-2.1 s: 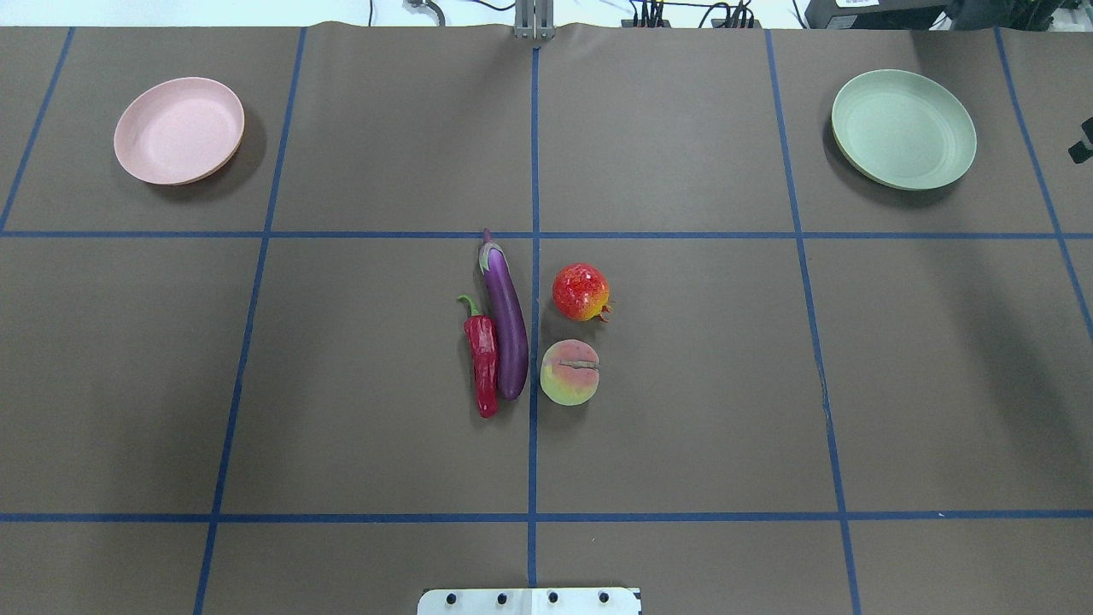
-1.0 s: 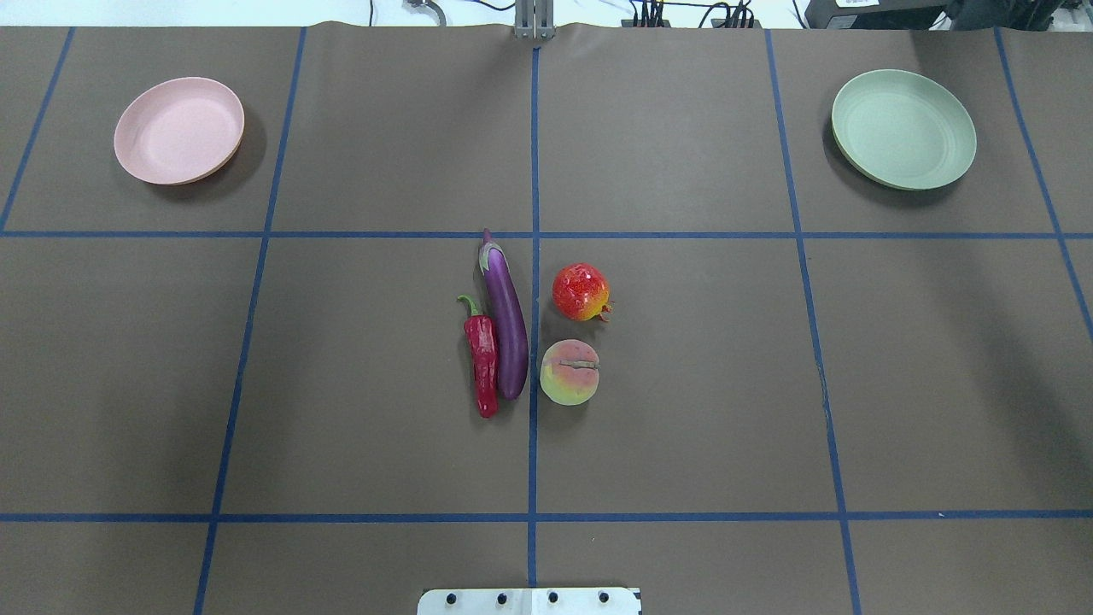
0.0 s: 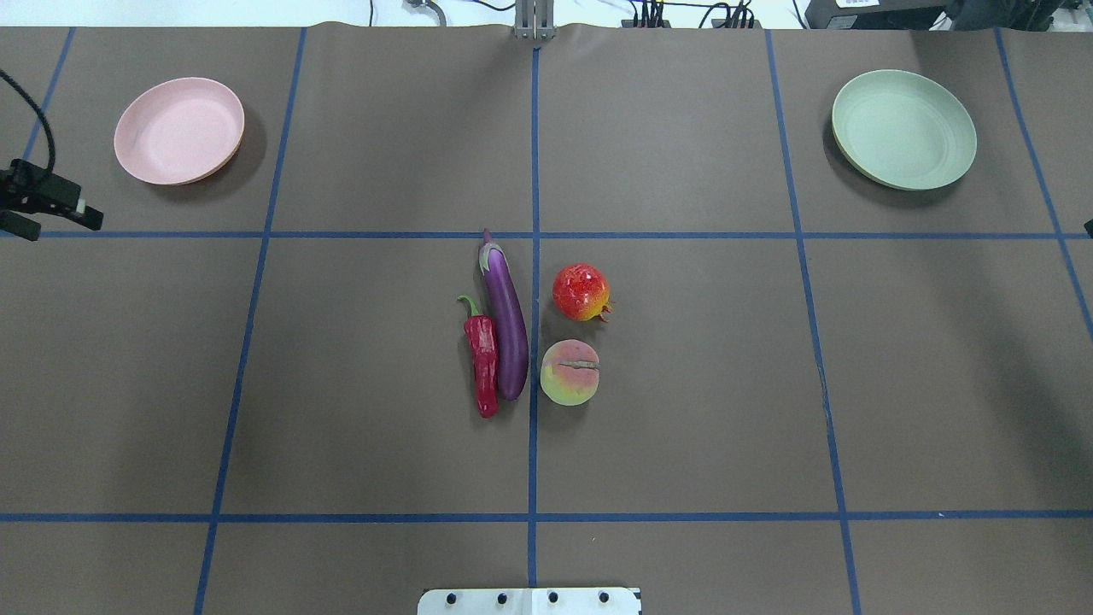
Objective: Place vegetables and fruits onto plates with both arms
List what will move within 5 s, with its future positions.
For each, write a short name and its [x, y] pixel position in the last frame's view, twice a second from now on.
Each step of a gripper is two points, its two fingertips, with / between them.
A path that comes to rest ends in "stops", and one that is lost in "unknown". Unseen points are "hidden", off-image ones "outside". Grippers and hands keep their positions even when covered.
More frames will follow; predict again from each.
purple eggplant: [506, 319] [506, 319] [506, 319] [506, 319] [506, 319] [507, 319] [508, 309] [470, 261] [344, 172] [226, 131] [151, 116]
robot's left gripper: [44, 236]/[102, 226] [289, 266]/[352, 253] [441, 290]/[506, 284] [468, 292]/[531, 288] [474, 290]/[530, 287] [485, 298]/[519, 296] [499, 286]/[522, 283] [458, 238]/[484, 233] [331, 159]/[356, 155] [195, 107]/[218, 102] [124, 108]/[147, 103]
robot's right gripper: [1090, 235]/outside [1080, 263]/outside [1067, 274]/outside [1061, 285]/outside [1058, 290]/outside [1058, 294]/outside [1056, 294]/outside [1053, 294]/outside [1042, 295]/[1089, 284] [1009, 291]/[1055, 277] [988, 276]/[1035, 264]

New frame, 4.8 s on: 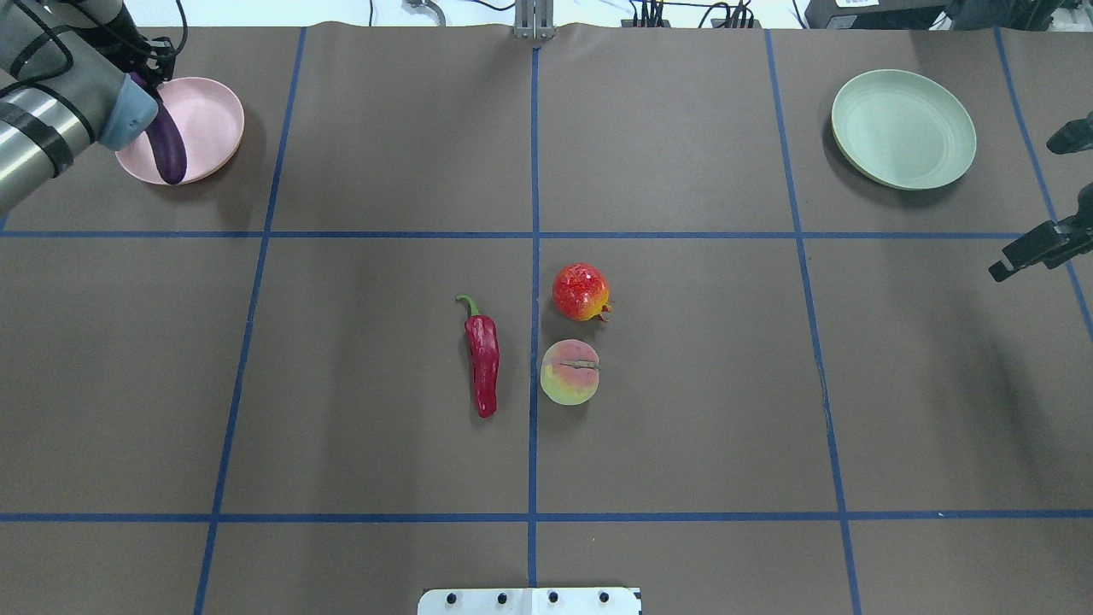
robot's left gripper: [138, 108]/[162, 103] [118, 105]/[143, 98] [116, 84]/[173, 65] [211, 101]/[272, 81] [310, 162]/[370, 134] [325, 178]/[385, 149] [328, 182]/[388, 152] [328, 186]/[388, 156] [328, 191]/[388, 162] stops
robot's right gripper: [995, 279]/[1042, 267] [979, 273]/[1027, 261] [933, 262]/[985, 257] [809, 269]/[865, 276] [656, 284]/[717, 299] [584, 283]/[645, 304] [564, 280]/[624, 300] [561, 283]/[620, 302] [557, 278]/[616, 297] stops

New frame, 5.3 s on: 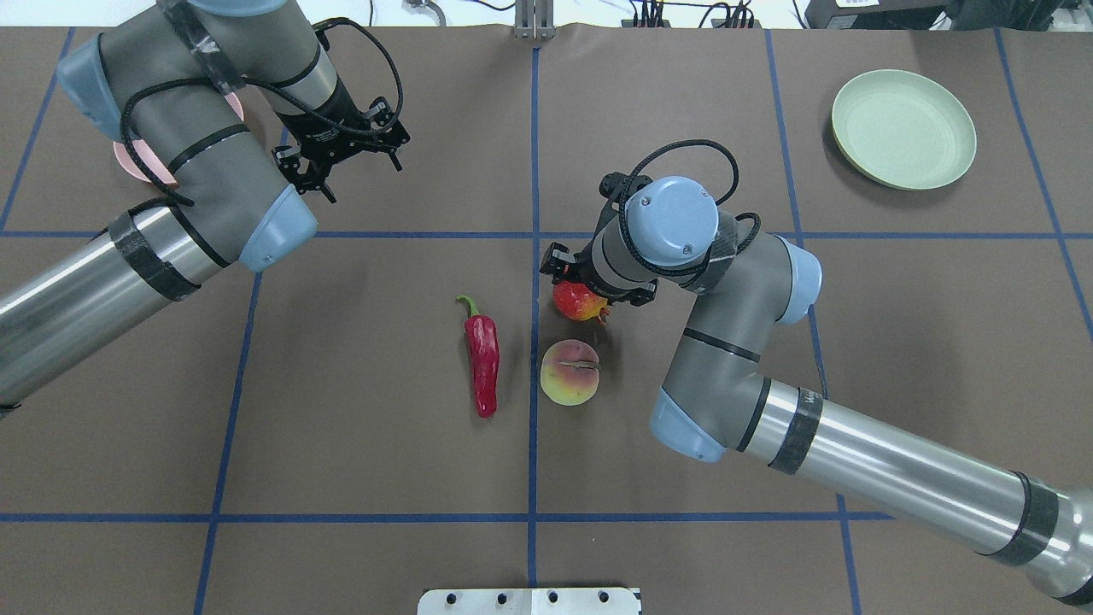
red chili pepper: [482, 359] [482, 359] [482, 359] [481, 354] [471, 327] [427, 244] [357, 207] [242, 168] [139, 133] [143, 134] [152, 137]
red pomegranate: [581, 292] [624, 239] [695, 182] [789, 136] [882, 109] [911, 120] [916, 127] stops
robot's left gripper: [348, 211]/[408, 181] [404, 281]/[463, 254] [441, 356]/[500, 333] [458, 377]/[506, 360] [476, 342]/[495, 335] [428, 256]/[448, 248] [295, 197]/[315, 190] [180, 167]/[200, 160] [132, 149]/[150, 142] [125, 141]/[154, 128] [131, 130]/[187, 103]
robot's right gripper: [556, 280]/[605, 297] [598, 227]/[646, 249] [725, 132]/[773, 152] [806, 101]/[854, 117] [858, 99]/[908, 112] [885, 114]/[935, 126] [882, 114]/[941, 128] [849, 97]/[909, 114] [816, 102]/[876, 124] [801, 112]/[861, 134] [757, 146]/[815, 175]

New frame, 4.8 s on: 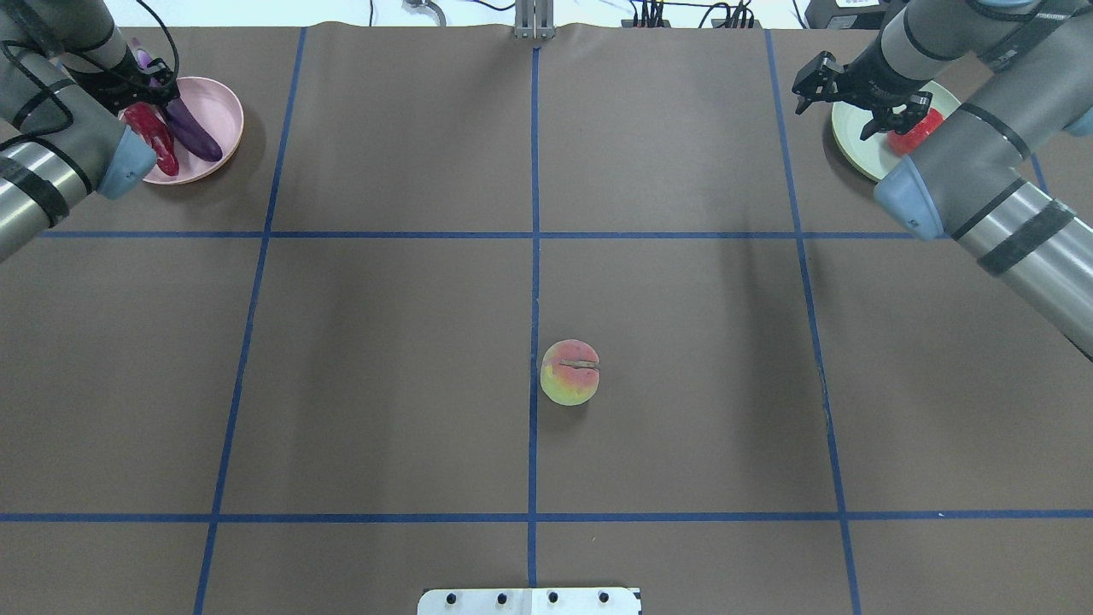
pink and green peach: [570, 372] [570, 372] [570, 372] [570, 372] [570, 372] [570, 372] [570, 372] [571, 366] [594, 326] [680, 242] [825, 128]
robot's left gripper: [121, 138]/[177, 113] [140, 116]/[199, 87] [139, 116]/[199, 84] [138, 116]/[199, 85] [141, 115]/[202, 83] [140, 118]/[202, 86] [141, 118]/[203, 86] [144, 119]/[206, 87] [147, 118]/[209, 87] [169, 133]/[231, 100] [209, 158]/[269, 125]
robot's right gripper: [783, 122]/[842, 147] [701, 210]/[759, 243] [618, 328]/[681, 358] [559, 365]/[617, 403] [539, 357]/[591, 402] [547, 360]/[596, 402] [548, 360]/[594, 400] [548, 351]/[588, 386] [580, 306]/[620, 342] [708, 182]/[753, 210] [818, 101]/[864, 119]

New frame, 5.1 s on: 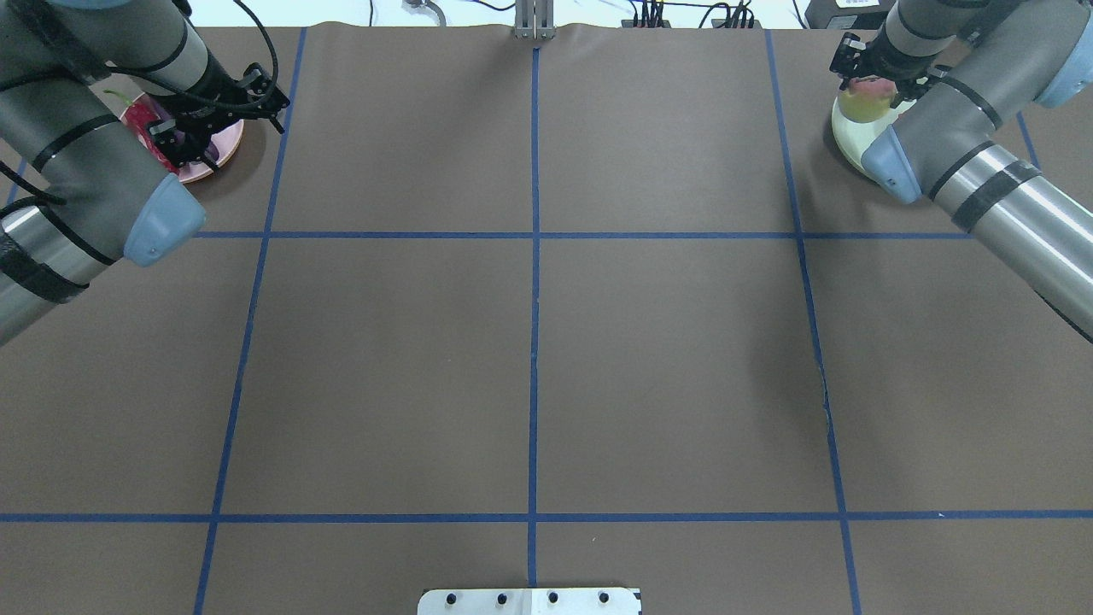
robot's left gripper: [216, 164]/[276, 130] [223, 173]/[284, 141] [225, 177]/[286, 145] [222, 175]/[284, 145] [115, 191]/[189, 183] outside/[37, 221] outside outside outside stops
robot's right gripper: [839, 91]/[885, 107] [869, 88]/[914, 102] [863, 79]/[921, 95] [869, 61]/[931, 76] [945, 90]/[1011, 102] [1078, 147]/outside outside outside [1088, 188]/outside [1083, 180]/outside [1083, 178]/outside

